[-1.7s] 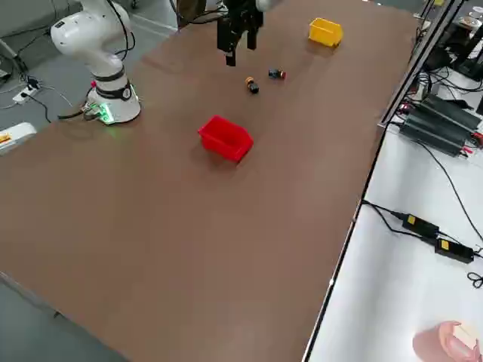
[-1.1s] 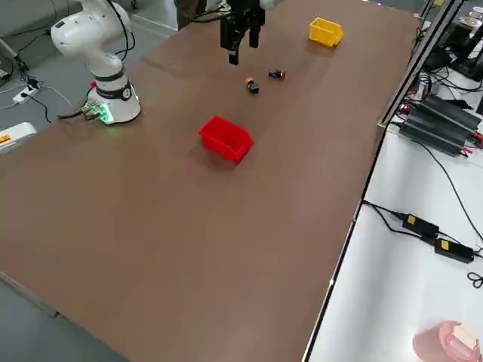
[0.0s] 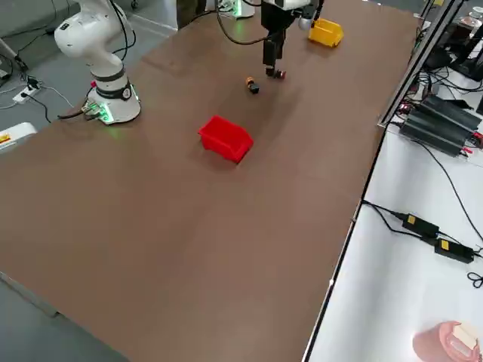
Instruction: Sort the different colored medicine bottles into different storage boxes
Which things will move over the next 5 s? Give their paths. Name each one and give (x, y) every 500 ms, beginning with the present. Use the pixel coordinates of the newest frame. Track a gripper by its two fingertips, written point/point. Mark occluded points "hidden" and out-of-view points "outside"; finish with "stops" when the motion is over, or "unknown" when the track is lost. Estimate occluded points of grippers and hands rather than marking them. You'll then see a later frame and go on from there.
orange-capped dark bottle: (252, 85) (252, 85) (252, 85) (252, 85) (252, 85) (252, 85) (252, 85) (253, 84) (254, 83) (280, 58) (313, 28)
robot's left gripper: (312, 25)/(314, 16) (287, 55)/(287, 46) (271, 66)/(272, 57) (261, 74)/(266, 64) (258, 83)/(265, 75) (249, 88)/(257, 81) (250, 89)/(256, 84) (250, 90)/(254, 86) (252, 89)/(255, 85) (286, 58)/(287, 53) (313, 28)/(313, 23)
robot's right gripper: (270, 74)/(278, 58) (267, 79)/(276, 63) (265, 80)/(275, 64) (264, 81)/(274, 65) (263, 83)/(272, 67) (263, 83)/(272, 67) (263, 83)/(272, 67) (261, 84)/(270, 68) (263, 83)/(271, 66) (285, 82)/(287, 67) (296, 88)/(297, 74)

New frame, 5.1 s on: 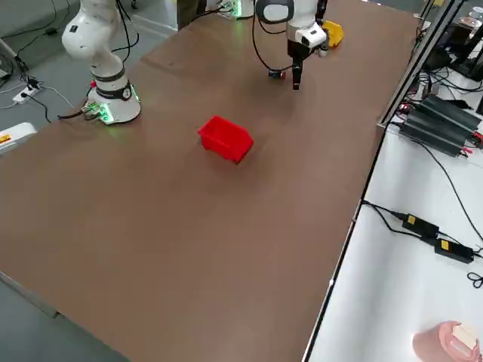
orange-capped dark bottle: (319, 22) (331, 4) (328, 14) (326, 20) hidden hidden hidden hidden hidden hidden hidden
red-capped dark bottle: (277, 74) (277, 74) (277, 74) (277, 74) (277, 74) (277, 75) (282, 84) (291, 99) (269, 112) (247, 124) (231, 133)
robot's left gripper: (317, 23)/(317, 19) (330, 6)/(331, 2) (327, 15)/(327, 12) (325, 29)/(326, 25) (329, 28)/(331, 21) (341, 2)/outside outside outside outside stops
robot's right gripper: (296, 88)/(297, 73) (294, 79)/(296, 66) (287, 75)/(288, 65) (279, 71)/(280, 62) (274, 80)/(275, 71) (273, 79)/(274, 73) (279, 84)/(281, 80) (285, 102)/(285, 98) (249, 124)/(249, 119) (228, 133)/(229, 127) (228, 136)/(230, 126)

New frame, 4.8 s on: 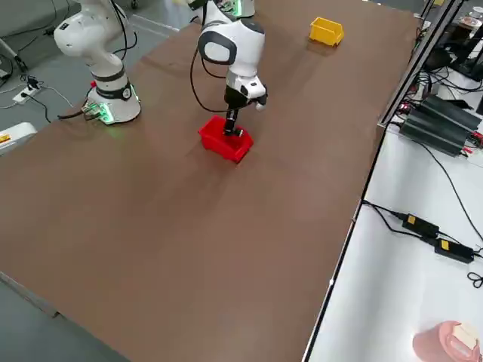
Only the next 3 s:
red-capped dark bottle: (234, 132) (226, 134) (219, 137) stops
robot's right gripper: (228, 135)/(229, 128) (229, 136)/(232, 122) (255, 120)/(261, 105) (265, 100)/(277, 85) (246, 86)/(267, 72) (245, 86)/(267, 71) (247, 84)/(269, 69)

